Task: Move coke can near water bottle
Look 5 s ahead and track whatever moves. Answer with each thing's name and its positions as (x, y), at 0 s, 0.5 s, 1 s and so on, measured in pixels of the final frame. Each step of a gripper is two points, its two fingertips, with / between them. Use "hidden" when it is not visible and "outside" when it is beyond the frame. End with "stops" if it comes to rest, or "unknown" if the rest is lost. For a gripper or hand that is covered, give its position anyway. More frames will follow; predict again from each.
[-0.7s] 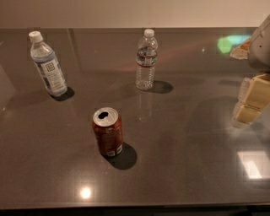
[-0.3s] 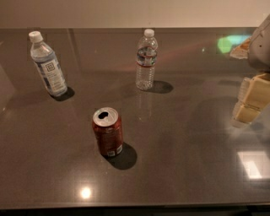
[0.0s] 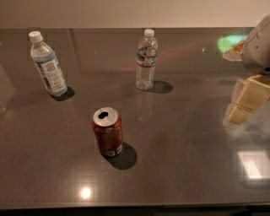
red coke can: (108, 132) (108, 132) (108, 132) (108, 132) (108, 132) (108, 132) (109, 128) (116, 118) (135, 102) (150, 86) (156, 77)
robot gripper with tan fingers: (227, 125)/(224, 57) (198, 135)/(193, 66) (170, 144)/(167, 73) (144, 149)/(146, 78) (125, 150)/(130, 82) (112, 152)/(117, 94) (107, 143)/(111, 102) (113, 127)/(116, 100) (131, 108)/(135, 85) (146, 90)/(150, 71) (152, 81)/(156, 64)

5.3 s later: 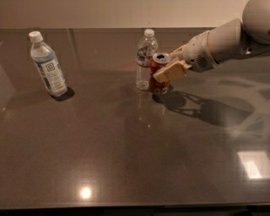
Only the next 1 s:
red coke can: (160, 73) (163, 76) (165, 77)
robot gripper with tan fingers: (155, 77)/(159, 62) (158, 79)/(162, 65) (159, 80)/(163, 66)

